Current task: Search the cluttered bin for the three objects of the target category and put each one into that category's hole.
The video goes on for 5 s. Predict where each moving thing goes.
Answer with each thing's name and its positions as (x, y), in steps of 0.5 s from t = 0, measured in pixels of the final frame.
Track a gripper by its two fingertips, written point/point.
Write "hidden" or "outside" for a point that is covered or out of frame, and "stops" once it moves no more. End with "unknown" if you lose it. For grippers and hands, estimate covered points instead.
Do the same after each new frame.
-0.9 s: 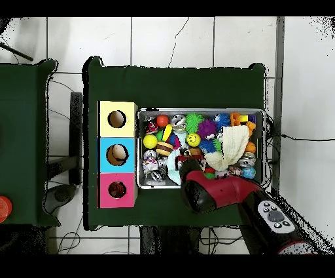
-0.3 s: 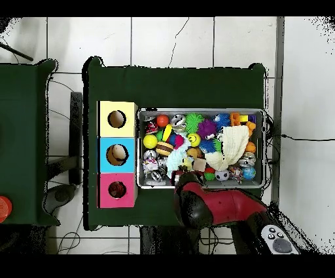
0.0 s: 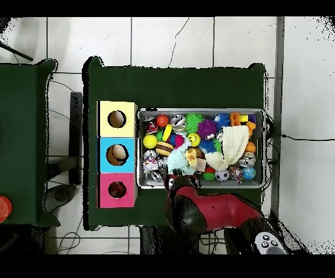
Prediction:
pale yellow plush toy: (192, 157) (203, 157) stops
gripper: (181, 169)/(181, 169) (174, 170)/(174, 170) (173, 171)/(173, 171) (170, 173)/(170, 173) (170, 173)/(170, 173) (169, 174)/(169, 174) (170, 177)/(170, 177) (172, 174)/(172, 174) (173, 171)/(173, 171) (175, 166)/(175, 166) (183, 159)/(183, 159)

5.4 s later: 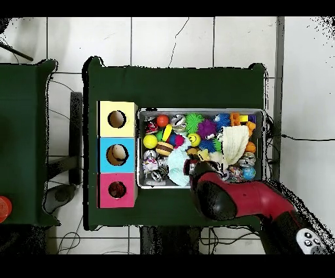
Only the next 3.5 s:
gripper: (203, 154)/(203, 154) (221, 160)/(229, 162) (211, 157)/(221, 159) (193, 152)/(204, 152) (150, 150)/(161, 148) (126, 158)/(138, 155) (149, 160)/(160, 159) (164, 161)/(175, 161)

